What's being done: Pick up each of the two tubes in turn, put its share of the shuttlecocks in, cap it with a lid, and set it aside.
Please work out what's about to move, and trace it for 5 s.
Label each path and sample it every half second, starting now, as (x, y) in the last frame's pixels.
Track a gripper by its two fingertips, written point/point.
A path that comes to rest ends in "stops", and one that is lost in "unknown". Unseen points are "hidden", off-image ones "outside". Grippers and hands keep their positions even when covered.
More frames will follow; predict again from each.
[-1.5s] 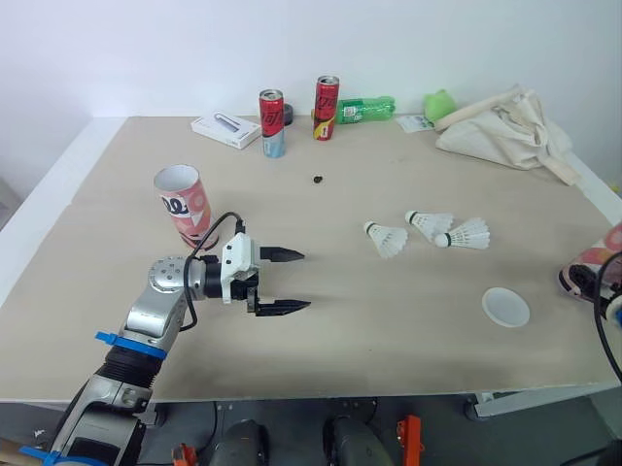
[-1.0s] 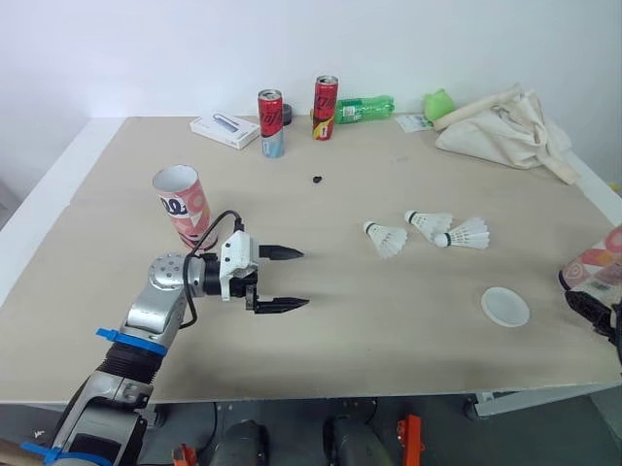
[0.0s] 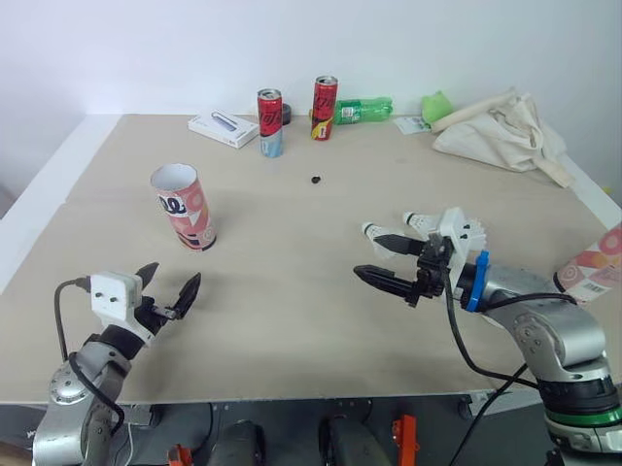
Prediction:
pink patterned tube: (184, 207) (183, 206) (183, 206) (179, 204) (180, 202) (180, 202) (181, 204) (183, 205) (180, 203) (176, 193) (211, 209)
left gripper: (158, 262)/(200, 273) (166, 241)/(206, 249) (173, 220)/(213, 226) (171, 211)/(208, 215) (172, 209)/(209, 213) (172, 208)/(207, 212) (173, 211)/(211, 216) (176, 216)/(215, 221) (172, 211)/(208, 215) (171, 200)/(207, 206) (210, 205)/(230, 236)
right gripper: (373, 239)/(353, 269) (382, 242)/(359, 271) (390, 245)/(365, 272) (392, 246)/(366, 273) (393, 245)/(367, 272) (394, 245)/(367, 272) (395, 246)/(368, 272) (394, 246)/(368, 273) (394, 246)/(368, 273) (407, 246)/(381, 272) (422, 245)/(396, 272)

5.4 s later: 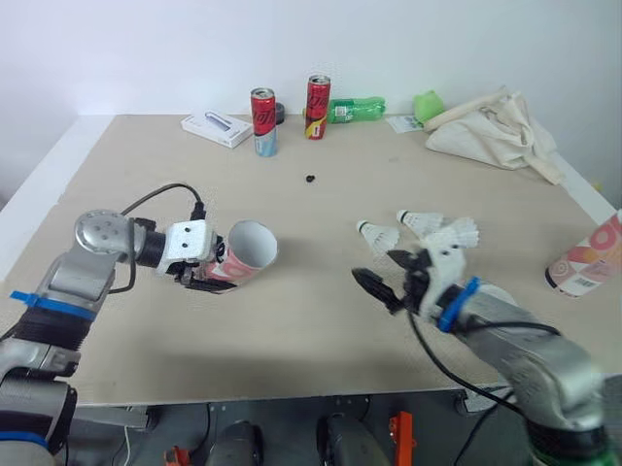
pink patterned tube: (240, 256) (245, 259) (250, 264) (255, 269) (259, 271) (262, 273) (270, 276) (281, 281) (290, 286) stops
white shuttlecock: (383, 239) (383, 239) (368, 232) (352, 224) (325, 233) (304, 244) hidden hidden hidden hidden hidden
left gripper: (241, 251)/(238, 286) (245, 254)/(240, 291) (250, 259)/(244, 297) (255, 263)/(247, 302) (259, 266)/(251, 305) (262, 267)/(254, 307) (269, 270)/(261, 310) (280, 274)/(273, 316) (289, 278)/(283, 322) (287, 280)/(282, 323) (285, 282)/(281, 324)
right gripper: (386, 252)/(352, 270) (381, 247)/(350, 261) (370, 242)/(350, 253) (360, 238)/(351, 246) (336, 239)/(332, 253) (328, 239)/(328, 270) (380, 235)/(378, 273) (462, 235)/(449, 259) (523, 235)/(501, 249) (499, 235)/(479, 249) (479, 236)/(461, 250)

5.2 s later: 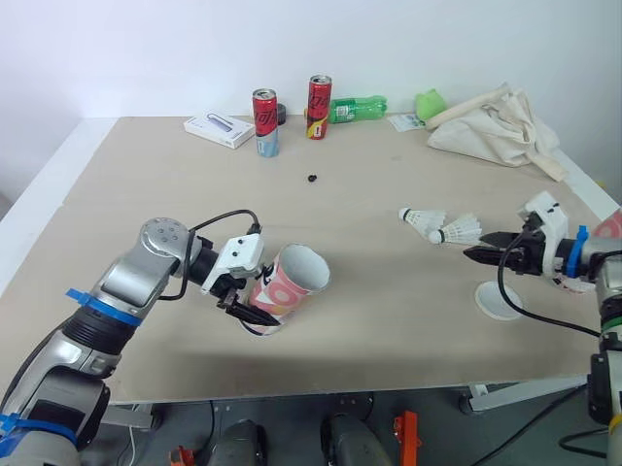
right gripper: (478, 239)/(463, 252) (484, 234)/(465, 246) (485, 235)/(466, 248) (482, 241)/(465, 255) (480, 246)/(466, 261) (481, 242)/(465, 257) (482, 239)/(465, 253) (478, 239)/(463, 250) (467, 243)/(459, 249) (435, 245)/(433, 257) (389, 246)/(393, 272)

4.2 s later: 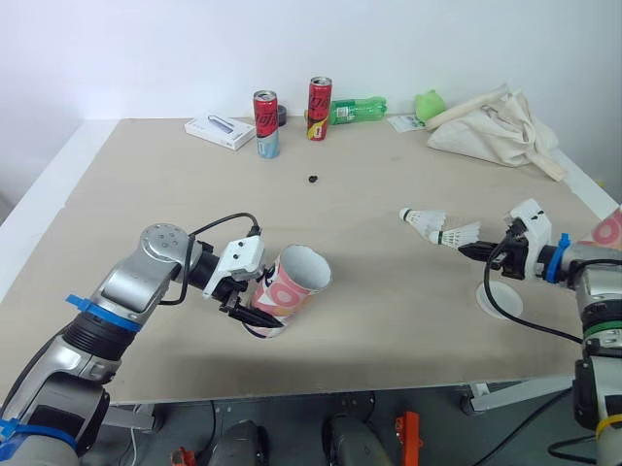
pink patterned tube: (287, 289) (289, 288) (291, 286) (294, 284) (295, 283) (294, 283) (293, 283) (293, 281) (293, 280) (300, 276) (314, 271)
white shuttlecock: (426, 223) hidden hidden hidden (426, 223) (429, 223) (413, 226) (383, 230) (353, 235) (333, 245) (324, 249)
left gripper: (287, 283)/(283, 326) (289, 282)/(285, 324) (291, 280)/(287, 322) (294, 278)/(289, 320) (294, 276)/(289, 319) (294, 276)/(289, 319) (293, 276)/(289, 318) (293, 274)/(289, 316) (293, 273)/(289, 315) (301, 270)/(296, 312) (314, 266)/(312, 308)
right gripper: (463, 245)/(457, 249) (417, 246)/(417, 263) (371, 247)/(376, 278) (325, 248)/(336, 293) (413, 235)/(405, 268) (448, 232)/(429, 252) (425, 232)/(409, 248) (394, 239)/(384, 252) (363, 246)/(359, 255) (363, 224)/(365, 252) (369, 208)/(373, 237)

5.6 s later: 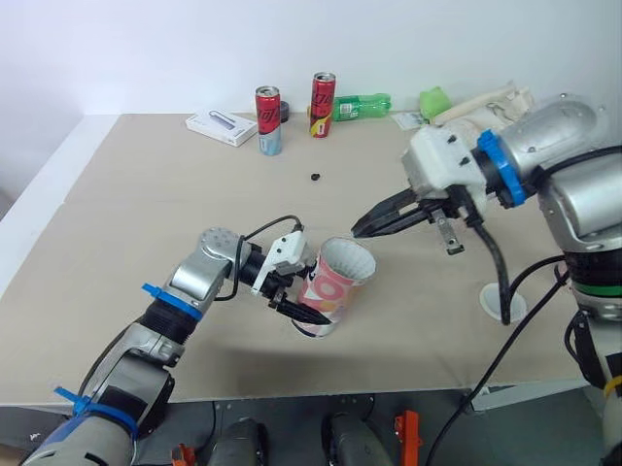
pink patterned tube: (334, 285) (332, 286) (330, 286) (341, 279) (345, 273) (344, 275) (342, 279) stops
white round lid: (502, 304) (502, 304) (502, 304) (502, 304) (502, 304) (502, 304) (502, 304) (498, 302) (496, 308) (477, 302) (410, 273)
left gripper: (334, 278)/(331, 322) (332, 278)/(329, 322) (330, 279)/(328, 322) (340, 271)/(341, 316) (345, 267)/(352, 307) (345, 269)/(353, 307) (342, 273)/(350, 312) stops
right gripper: (352, 230)/(354, 236) (334, 255)/(337, 261) (317, 281)/(320, 285) (350, 235)/(353, 241) (429, 268)/(430, 273) (498, 272)/(488, 298) (516, 266)/(497, 299) (513, 275)/(491, 301) (502, 291)/(494, 301) (476, 282)/(472, 287) (397, 251)/(396, 258)

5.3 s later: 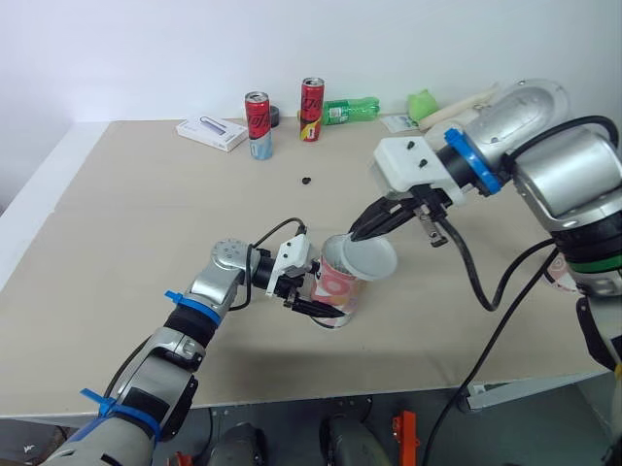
white round lid: (369, 256) (355, 253) (353, 259) (351, 257) (349, 256) (347, 255) (347, 257) (346, 259) (346, 259) (346, 250) (352, 248)
left gripper: (341, 273)/(345, 315) (341, 273)/(344, 315) (342, 275)/(345, 317) (341, 274)/(344, 316) (341, 274)/(343, 315) (340, 274)/(342, 315) (340, 275)/(342, 316) (340, 276)/(343, 317) (340, 276)/(343, 319) (339, 275)/(343, 320) (315, 277)/(316, 317)
right gripper: (349, 232)/(351, 240) (335, 234)/(338, 241) (330, 240)/(334, 246) (340, 241)/(344, 247) (350, 242)/(354, 248) (356, 242)/(360, 248) (350, 239)/(354, 245) (344, 236)/(348, 242) (348, 235)/(351, 242) (390, 244)/(389, 250) (411, 261)/(399, 304)

